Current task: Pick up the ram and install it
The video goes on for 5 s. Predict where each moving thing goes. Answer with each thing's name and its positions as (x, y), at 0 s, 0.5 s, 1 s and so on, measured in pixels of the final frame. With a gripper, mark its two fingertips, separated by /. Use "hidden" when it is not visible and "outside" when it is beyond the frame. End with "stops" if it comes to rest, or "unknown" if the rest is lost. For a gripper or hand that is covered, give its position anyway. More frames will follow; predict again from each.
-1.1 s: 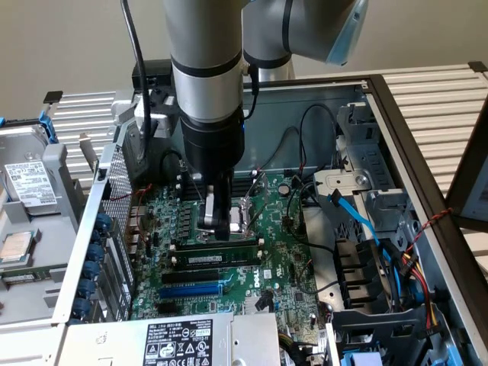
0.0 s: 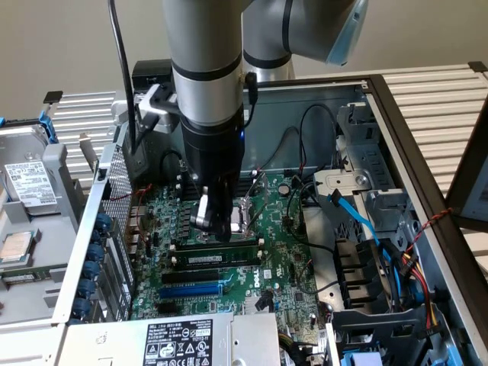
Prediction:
black robot gripper: (223, 241)/(225, 237) (224, 242)/(226, 239) (224, 243)/(227, 240) (224, 244)/(228, 241) (225, 244)/(229, 242) (225, 245)/(229, 243) (225, 246)/(229, 244) (225, 247)/(229, 245) stops

